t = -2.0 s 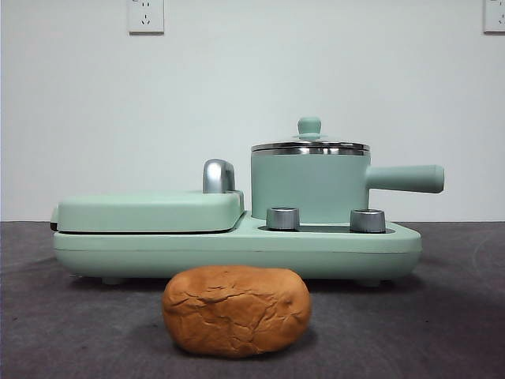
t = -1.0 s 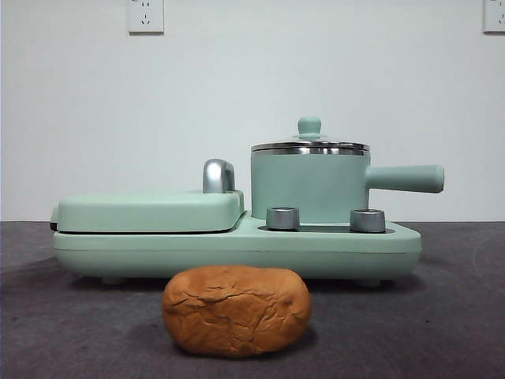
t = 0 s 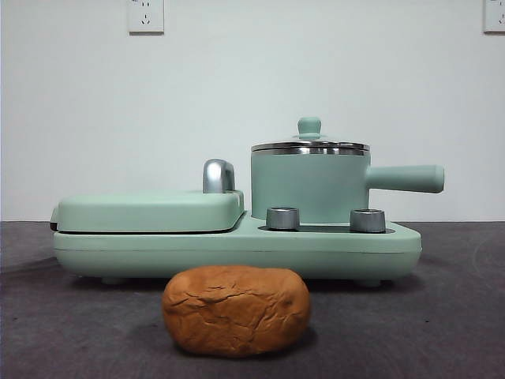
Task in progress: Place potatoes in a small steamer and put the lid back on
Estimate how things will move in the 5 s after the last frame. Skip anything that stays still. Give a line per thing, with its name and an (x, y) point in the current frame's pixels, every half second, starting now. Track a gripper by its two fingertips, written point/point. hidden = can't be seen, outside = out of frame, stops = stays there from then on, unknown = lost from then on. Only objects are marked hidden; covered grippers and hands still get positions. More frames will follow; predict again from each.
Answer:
left gripper: outside outside (15, 22)/(32, 14) (75, 19)/(102, 6) (181, 62)/(210, 47) (263, 96)/(293, 84) (295, 120)/(323, 112) (299, 130)/(328, 124) (316, 132)/(324, 129) (318, 132)/(324, 129) (317, 128)/(323, 124)

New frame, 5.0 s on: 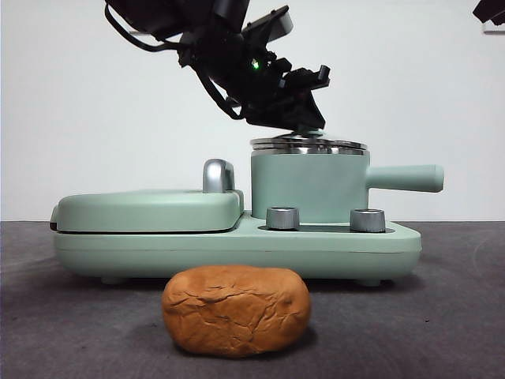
brown potato: (237, 311) (237, 311) (237, 311) (237, 311) (237, 311) (237, 311) (240, 289) (248, 228) (338, 122) (351, 90) (317, 125)
glass lid with green knob: (309, 137) (292, 93) (249, 51) (177, 48) (114, 26) (105, 27) (103, 27) stops
left gripper: (317, 130)/(324, 126) (302, 83)/(308, 79) (261, 32)/(268, 27) (192, 28)/(200, 22) (129, 2)/(138, 0) (121, 4)/(130, 0) (119, 4)/(128, 0) stops
right gripper: (473, 13)/(482, 22) (473, 13)/(482, 22) (466, 9)/(482, 21) (394, 50)/(406, 72) (300, 155)/(312, 158) (264, 267)/(281, 258) (250, 293)/(278, 277) (251, 236)/(296, 218) (329, 121)/(385, 113) (338, 88)/(387, 84) (305, 125)/(345, 119)

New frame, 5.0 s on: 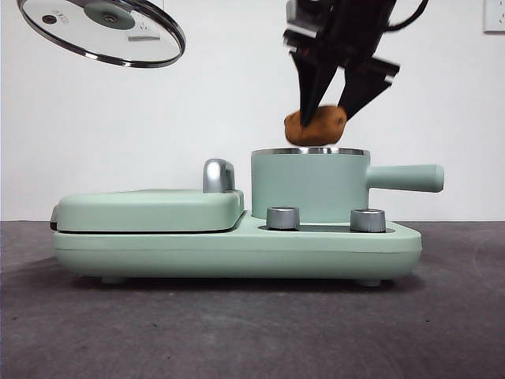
glass lid with green knob: (101, 28) (100, 30) (98, 32) (109, 33) (138, 33) (205, 55) (278, 93) (303, 127) (308, 136) (309, 137) (311, 139)
left gripper: (117, 6)/(125, 1) (116, 7)/(125, 2) (114, 9)/(123, 4) (125, 10)/(134, 6) (154, 13)/(163, 8) (219, 37)/(228, 32) (286, 80)/(294, 75) (311, 119)/(318, 115) (312, 130)/(322, 126) (299, 132)/(323, 128) (257, 83)/(282, 71)
right gripper: (304, 126)/(343, 121) (301, 163)/(326, 159) (305, 126)/(337, 125) (320, 62)/(357, 69) outside outside outside outside outside outside outside

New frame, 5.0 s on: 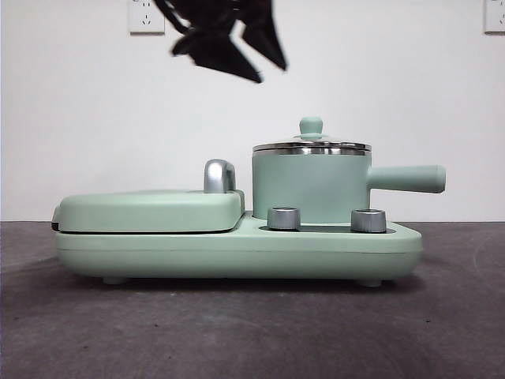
left gripper: (261, 81)/(286, 69) (167, 127)/(196, 111) (68, 94)/(99, 74) (75, 88)/(80, 79) (74, 86)/(80, 77) outside outside outside outside outside outside
right gripper: outside (467, 87)/(503, 98) (379, 142)/(419, 153) (387, 127)/(395, 134) (384, 122)/(391, 130) (384, 122)/(391, 130) (383, 122)/(390, 129) (382, 120)/(389, 127) (398, 107)/(404, 114) outside outside

